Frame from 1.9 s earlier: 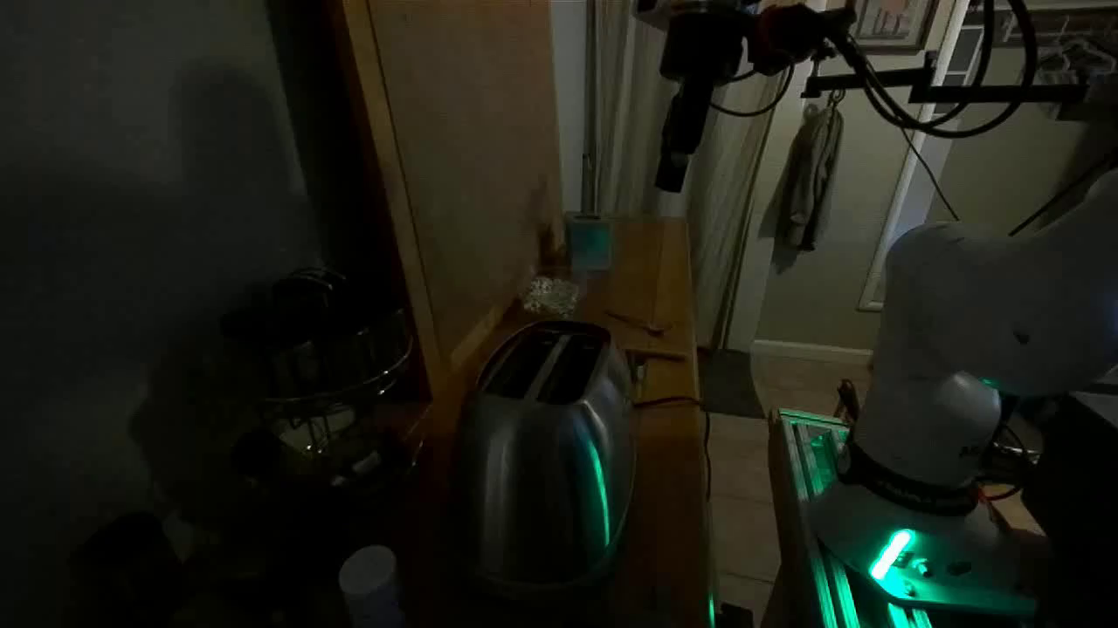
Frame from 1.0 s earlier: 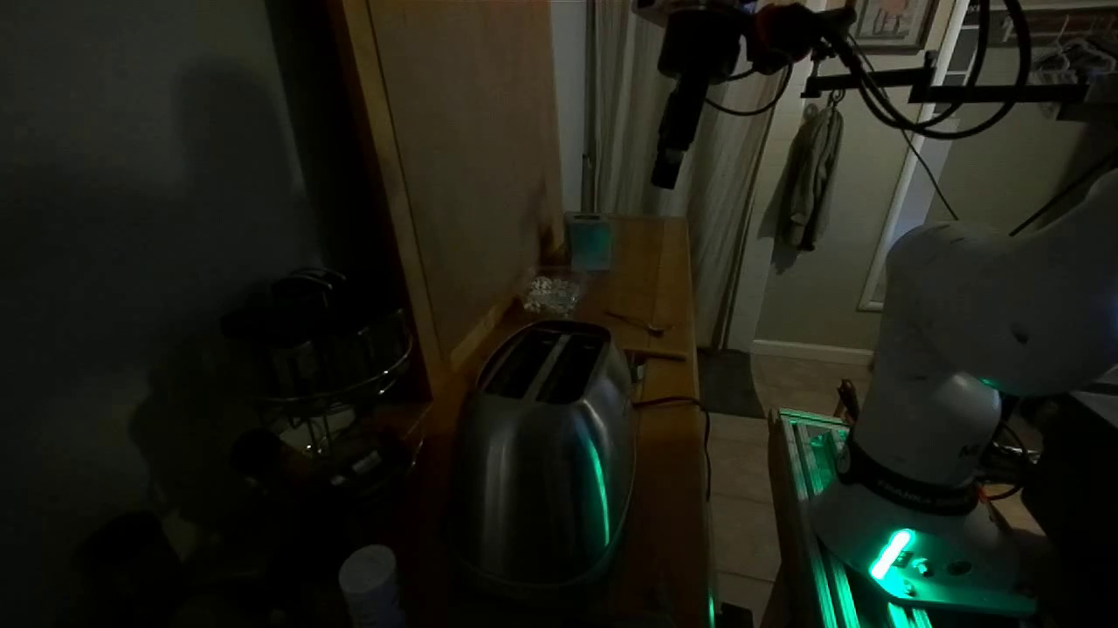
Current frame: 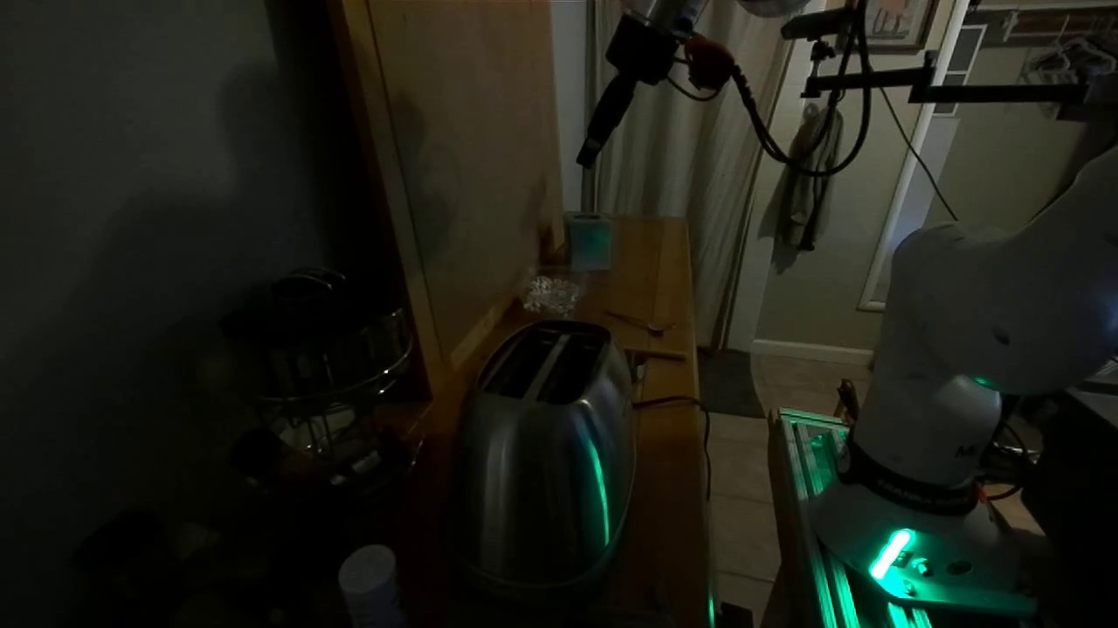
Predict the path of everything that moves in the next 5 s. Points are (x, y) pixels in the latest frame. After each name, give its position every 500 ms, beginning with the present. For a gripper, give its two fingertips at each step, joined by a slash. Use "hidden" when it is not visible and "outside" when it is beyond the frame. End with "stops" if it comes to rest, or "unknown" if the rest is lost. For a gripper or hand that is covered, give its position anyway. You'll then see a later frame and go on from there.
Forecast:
gripper: (593, 149)/(583, 165) (604, 189)/(597, 209) (606, 215)/(602, 235) (603, 234)/(598, 251) (578, 248)/(575, 267) (576, 251)/(573, 270) (569, 257)/(566, 278) (563, 267)/(559, 287) (560, 281)/(557, 294) (559, 287)/(556, 298) (555, 288)/(554, 293)

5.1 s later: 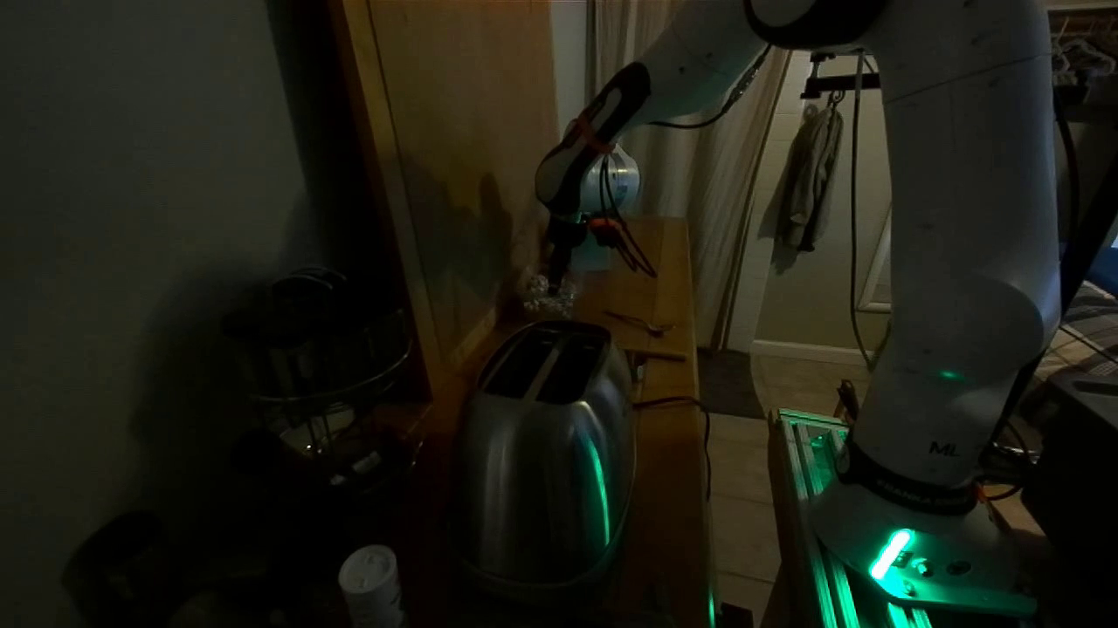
gripper: (554, 287)/(552, 294) (552, 290)/(551, 291) (548, 281)/(548, 283) (549, 270)/(549, 272) (573, 276)/(572, 277) (587, 293)/(587, 294) (577, 312)/(577, 312) (557, 324)/(557, 324) (538, 328)/(538, 329) stops

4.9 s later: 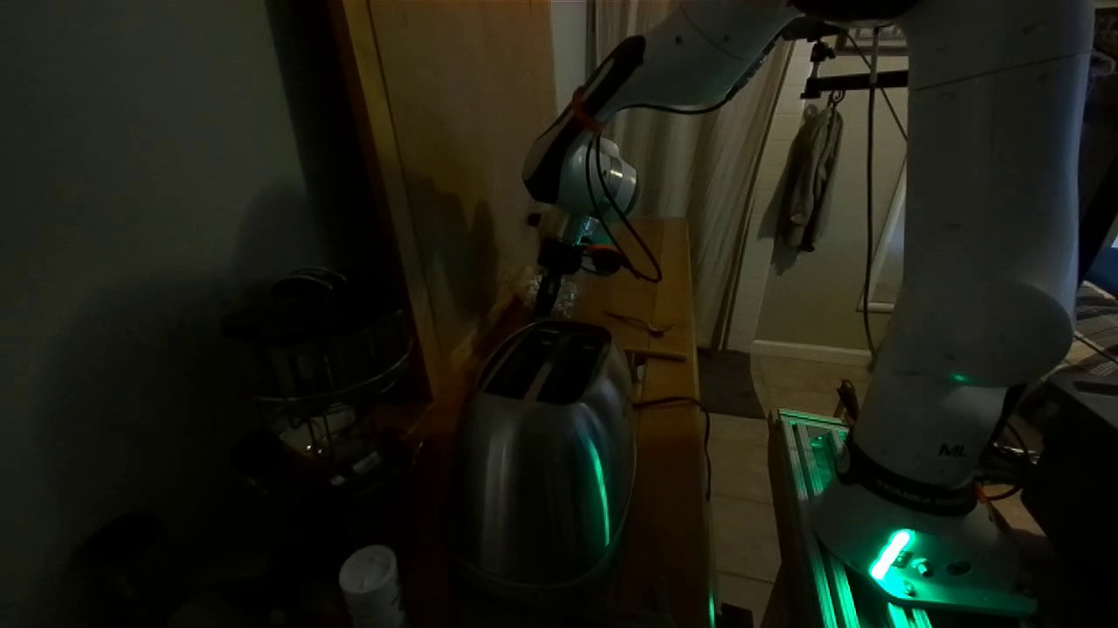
gripper: (536, 331)/(536, 332) (539, 326)/(539, 334) (559, 305)/(560, 319) (595, 314)/(596, 330) (608, 317)/(609, 331) (617, 325)/(617, 338) (606, 323)/(604, 335) stops

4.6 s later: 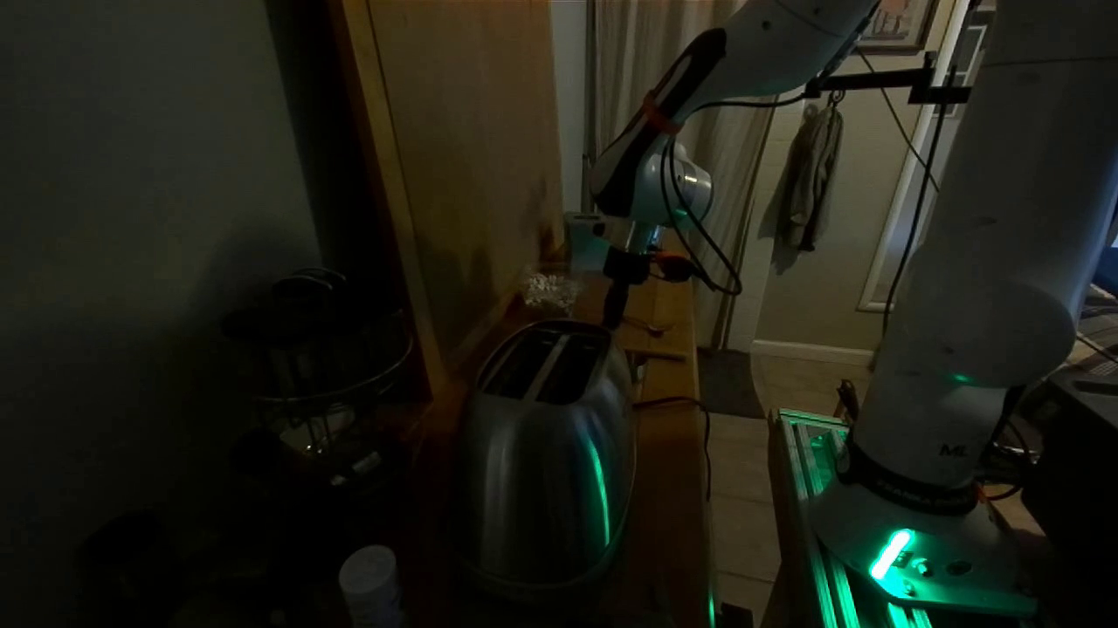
long-handled spoon: (606, 351) (606, 351) (606, 351) (606, 350) (604, 345) (603, 340) (601, 330) (602, 318) stops
gripper: (605, 334)/(604, 346) (604, 329)/(603, 343) (604, 332)/(602, 346) (601, 335)/(599, 348) (595, 339)/(593, 345) (593, 339)/(592, 342) (592, 332)/(591, 334) (595, 318)/(596, 320) stops

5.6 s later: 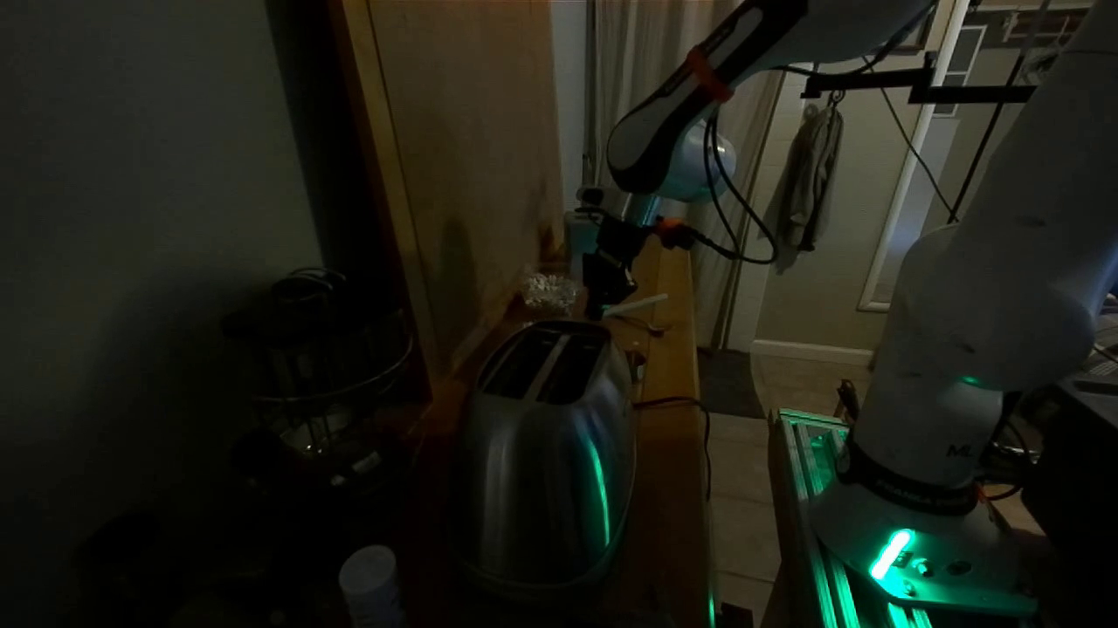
long-handled spoon: (592, 314) (580, 310) (568, 305) (558, 296) (551, 290) (545, 284) (541, 280) (539, 277) (539, 275) (545, 280) (550, 285)
gripper: (590, 315)/(595, 319) (585, 322)/(590, 326) (567, 301)/(572, 306) (561, 291)/(566, 296) (556, 283)/(562, 288) (548, 277)/(554, 282) (544, 270)/(550, 276) (542, 268)/(547, 273) (540, 262)/(546, 268) (545, 267)/(550, 272) (549, 277)/(554, 282)

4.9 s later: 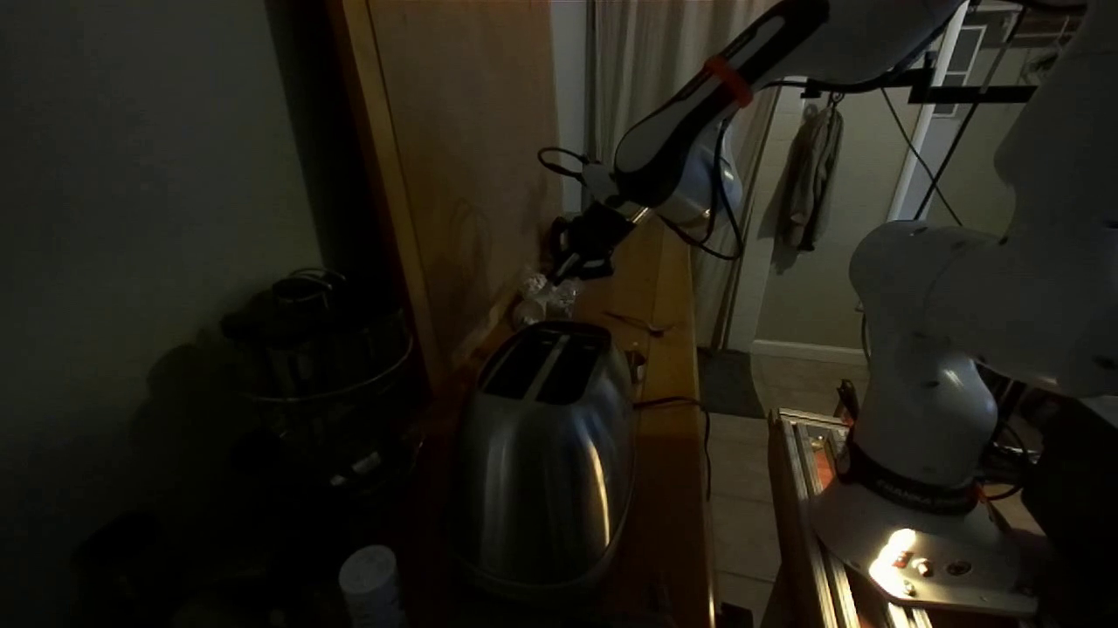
long-handled spoon: (550, 286) (550, 280) (546, 276) (541, 272) (538, 272) (537, 277) (538, 283) (536, 287) (531, 283) (530, 277) (530, 272)
gripper: (548, 277)/(554, 282) (549, 271)/(554, 276) (543, 260)/(548, 265) (540, 260)/(545, 265) (538, 263)/(543, 269) (536, 266)/(542, 271) (540, 274)/(545, 279) (537, 281)/(542, 286) (530, 276)/(535, 280) stops

